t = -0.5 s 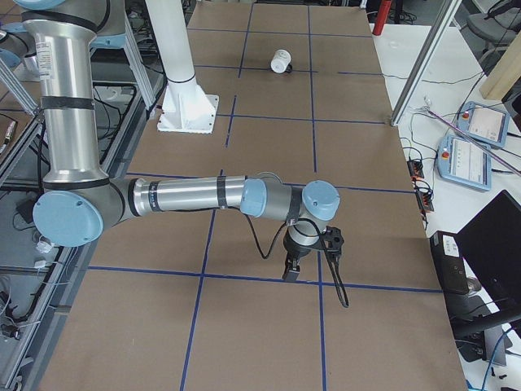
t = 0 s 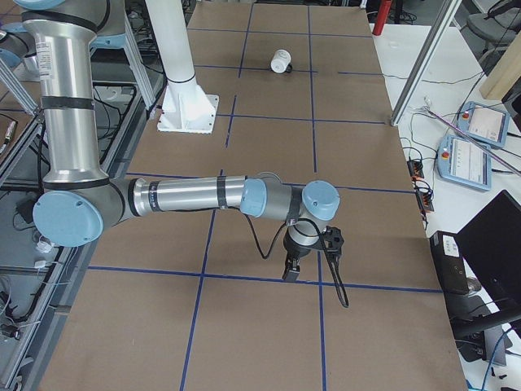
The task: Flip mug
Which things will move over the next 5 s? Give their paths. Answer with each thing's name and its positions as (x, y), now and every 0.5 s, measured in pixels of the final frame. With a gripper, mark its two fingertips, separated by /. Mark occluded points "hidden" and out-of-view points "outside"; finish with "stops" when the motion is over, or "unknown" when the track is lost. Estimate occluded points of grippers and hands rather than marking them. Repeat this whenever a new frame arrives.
white mug with black handle: (281, 62) (281, 62) (281, 62) (281, 62) (281, 62) (281, 62) (280, 62) (278, 65) (275, 67) (279, 70) (284, 74)
left gripper: outside outside outside (289, 38)/(289, 36) (285, 43)/(285, 41) (284, 49)/(284, 46) (283, 54)/(283, 51) (279, 59)/(279, 56) (275, 64)/(275, 62) (280, 69)/(280, 67) (287, 75)/(287, 72)

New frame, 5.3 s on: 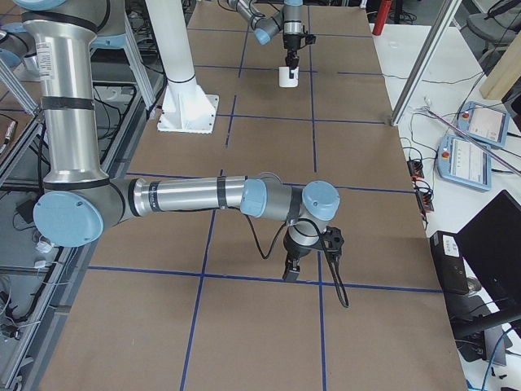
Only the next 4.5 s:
white mug with black handle: (288, 77) (285, 90) (282, 104) (281, 110) stops
left gripper: (291, 78)/(291, 76) (287, 93)/(287, 90) (282, 108)/(283, 103) (287, 98)/(288, 94) (298, 72)/(298, 68) outside outside outside outside outside

